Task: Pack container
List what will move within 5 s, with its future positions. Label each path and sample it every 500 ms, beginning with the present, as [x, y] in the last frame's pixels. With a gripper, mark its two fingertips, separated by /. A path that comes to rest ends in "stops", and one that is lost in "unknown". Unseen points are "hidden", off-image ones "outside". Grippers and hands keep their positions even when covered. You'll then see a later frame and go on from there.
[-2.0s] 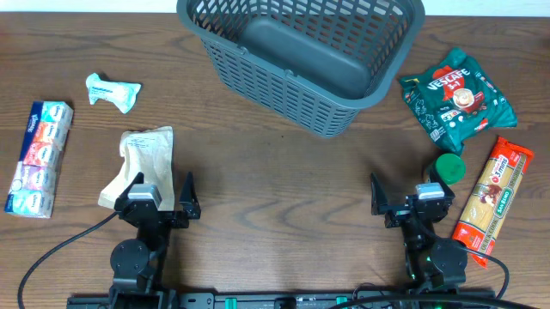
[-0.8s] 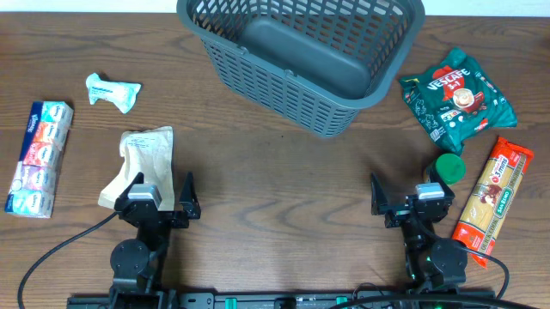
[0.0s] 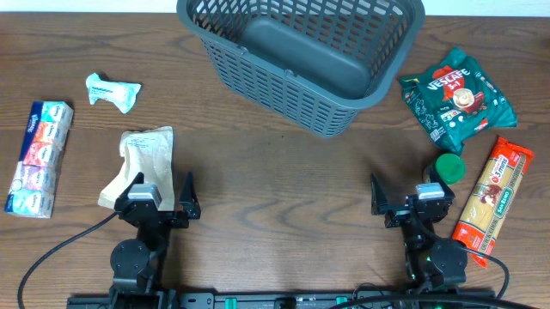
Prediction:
grey plastic basket: [301, 53] [301, 53] [301, 53] [301, 53] [301, 53] [301, 53] [301, 53] [301, 53] [301, 53] [299, 53] [287, 53]
robot's left gripper: [144, 174]/[188, 173] [139, 178]/[183, 173] [114, 129]/[169, 121] [126, 116]/[165, 116] [138, 92]/[139, 92] [181, 37]/[182, 37] [206, 16]/[207, 16] [220, 24]/[221, 24] [223, 19]/[224, 19] [225, 30]/[226, 30] [219, 61]/[220, 61]
robot's right gripper: [378, 175]/[425, 169] [376, 173]/[421, 168] [382, 132]/[430, 130] [390, 93]/[407, 91] [389, 94]/[389, 94] [345, 114]/[345, 114] [328, 114]/[328, 114] [327, 111]/[327, 111] [329, 110]/[329, 110] [334, 108]/[334, 108] [347, 98]/[347, 98]

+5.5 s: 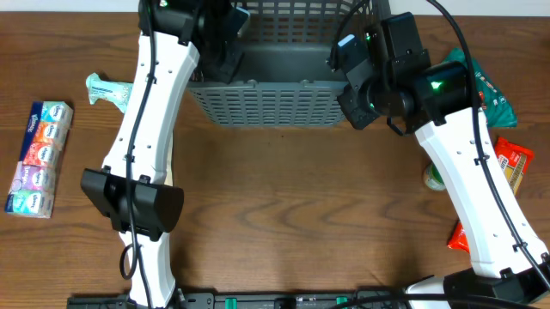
green Nescafe bag: [456, 99] [456, 99] [456, 99] [456, 99] [456, 99] [456, 99] [456, 99] [456, 99] [455, 99] [451, 99] [444, 95]
robot's left gripper: [223, 69]/[224, 69] [226, 71]/[226, 71] [225, 75]/[225, 75] [222, 67]/[225, 69] [208, 43]/[240, 59] [101, 39]/[164, 44] [54, 83]/[117, 70] [54, 82]/[117, 69] [53, 81]/[117, 69] [53, 77]/[117, 66] [53, 76]/[117, 65]
robot's right gripper: [349, 97]/[349, 97] [349, 97]/[349, 97] [351, 96]/[351, 96] [352, 96]/[352, 96] [319, 115]/[335, 101] [419, 63]/[475, 73] [482, 70]/[512, 110] [493, 95]/[511, 135] [474, 101]/[493, 135] [454, 94]/[475, 123] [450, 101]/[459, 114]

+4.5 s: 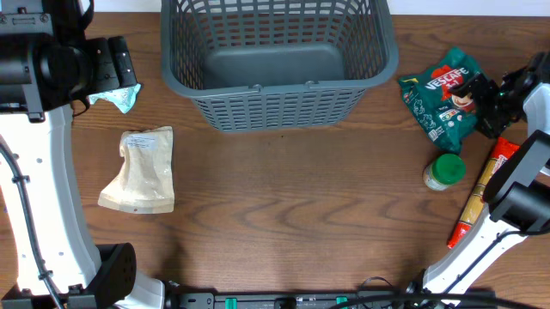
green Nescafe bag: [450, 99] [443, 95] [442, 94] [388, 68] [333, 43] [279, 17] [282, 40] [284, 63] stops
robot's left gripper: [53, 77]/[117, 66] [53, 76]/[117, 65] [53, 76]/[117, 65] [53, 76]/[117, 65] [53, 76]/[117, 66] [53, 77]/[117, 66] [53, 77]/[117, 66] [53, 77]/[117, 66] [53, 77]/[117, 66] [53, 84]/[118, 74] [45, 107]/[113, 95]
robot's right gripper: [453, 94]/[474, 123] [450, 102]/[458, 113] [451, 108]/[452, 108] [488, 56]/[489, 57] outside outside [302, 36]/[303, 35] [294, 51]/[314, 34] [337, 3]/outside [483, 56]/[537, 86] [457, 129]/[501, 159]

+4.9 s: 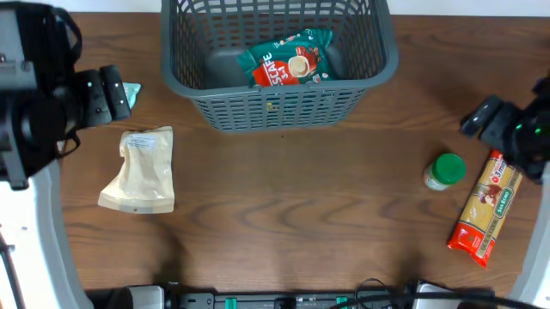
green-lidded jar: [444, 172] [444, 172] [444, 172] [441, 171] [439, 171] [438, 170] [448, 124] hidden hidden [323, 58] [323, 58]
robot's left gripper: [42, 104]/[110, 91] [57, 109]/[121, 98] stops
robot's right gripper: [468, 126]/[515, 158] [436, 138]/[473, 165] [424, 150]/[458, 174] [421, 152]/[456, 177] [417, 168]/[446, 189] [422, 170]/[442, 185] [431, 144]/[453, 158] [422, 19]/[454, 23] [329, 16]/[358, 3] [317, 49]/[341, 41] [308, 64]/[343, 52]

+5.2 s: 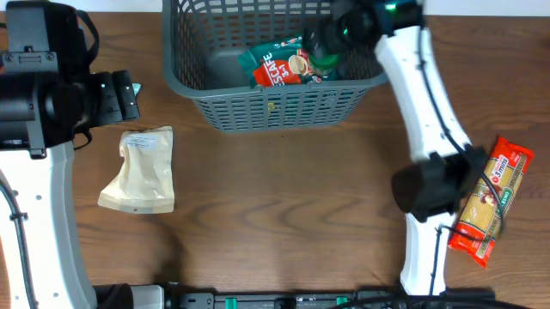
beige pouch: [142, 171] [142, 171] [142, 171] [142, 171] [143, 171] [146, 172] [139, 152] [142, 92] [193, 45] [252, 43] [253, 70]
robot's left gripper: [57, 108]/[121, 97] [46, 114]/[114, 106] [94, 126]/[143, 120] [120, 168]/[162, 162] [124, 170]/[164, 166] [135, 173]/[159, 171] [143, 169]/[146, 168] [93, 69]/[97, 68] outside [244, 26]/[246, 30] [226, 23]/[252, 59]
robot's right gripper: [314, 33]/[354, 19] outside/[548, 3] outside/[546, 21] [477, 16]/[530, 36] [473, 18]/[526, 39] [464, 18]/[518, 36] [464, 19]/[518, 36] [464, 19]/[518, 36] stops

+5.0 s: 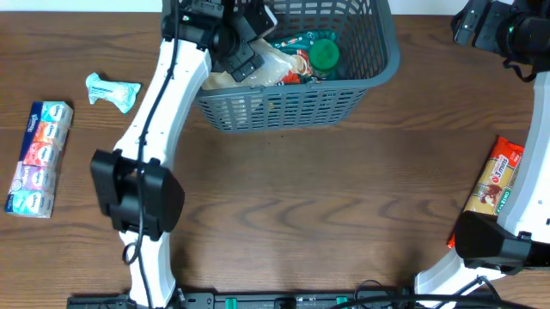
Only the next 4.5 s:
small light teal packet: [113, 92] [113, 92] [113, 92] [113, 92] [113, 92] [114, 93] [140, 78] [206, 41] [257, 22] [256, 68]
robot's left gripper: [226, 23]/[252, 59] outside [64, 53]/[102, 22] [96, 95]/[118, 63] [112, 111]/[133, 82] [112, 101]/[120, 85] [108, 71]/[111, 68] outside [244, 24]/[247, 29] [242, 41]/[260, 77]
robot's right gripper: [463, 23]/[517, 39] [462, 23]/[516, 39] [459, 22]/[512, 38] [459, 21]/[512, 37] [458, 24]/[511, 40] [457, 27]/[510, 43] [457, 28]/[509, 44] [456, 30]/[509, 45] [454, 35]/[507, 50] [454, 36]/[507, 51]

